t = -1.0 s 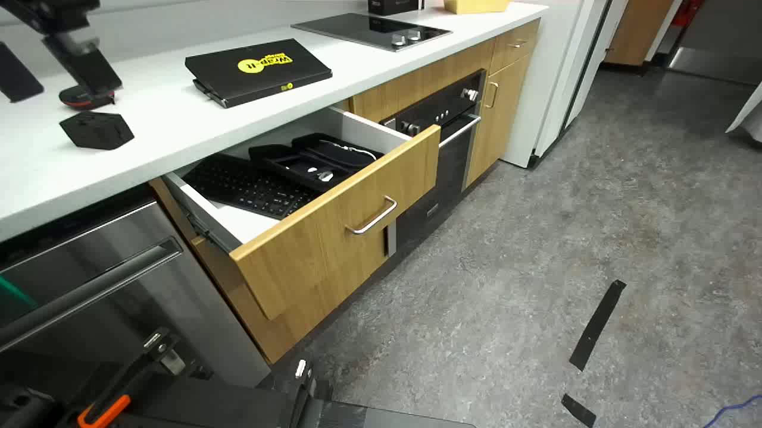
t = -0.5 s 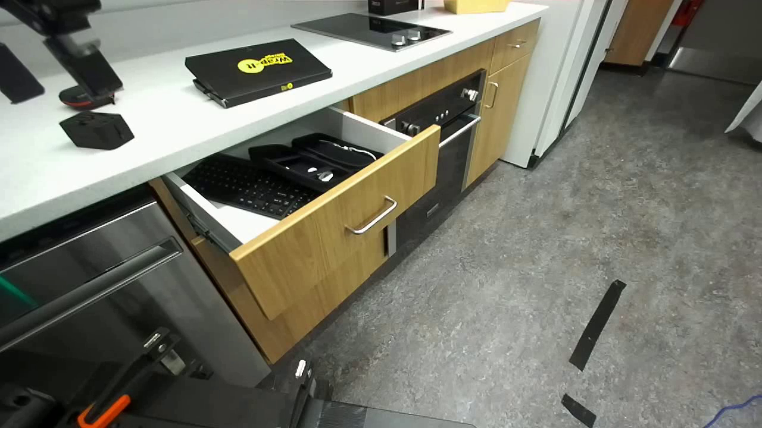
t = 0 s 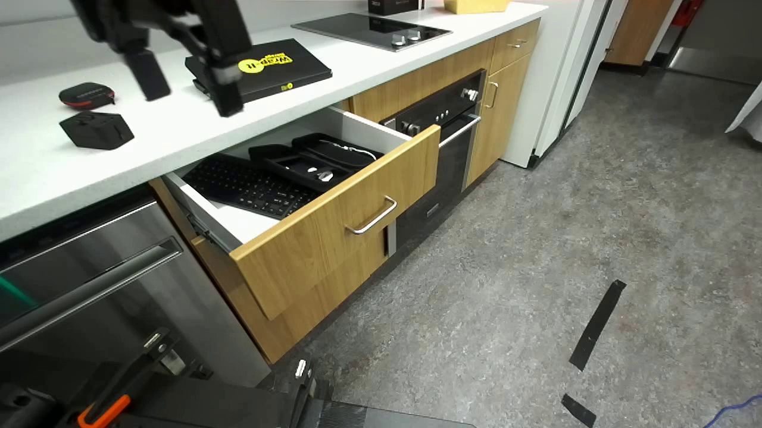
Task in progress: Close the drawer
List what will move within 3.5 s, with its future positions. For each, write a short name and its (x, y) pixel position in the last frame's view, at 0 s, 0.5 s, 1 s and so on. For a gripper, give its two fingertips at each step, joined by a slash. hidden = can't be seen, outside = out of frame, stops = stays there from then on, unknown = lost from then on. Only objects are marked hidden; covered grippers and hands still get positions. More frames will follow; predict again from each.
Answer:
wooden drawer with metal handle: (312, 204) (312, 204) (312, 204) (312, 204) (311, 204) (303, 199) (276, 185) (269, 181)
black robot gripper: (160, 96)/(229, 113) (258, 119)/(319, 142) (328, 130)/(379, 154) (400, 161)/(439, 184) (437, 188)/(468, 214) (403, 196)/(425, 221) (357, 172)/(378, 195) (345, 167)/(366, 189)

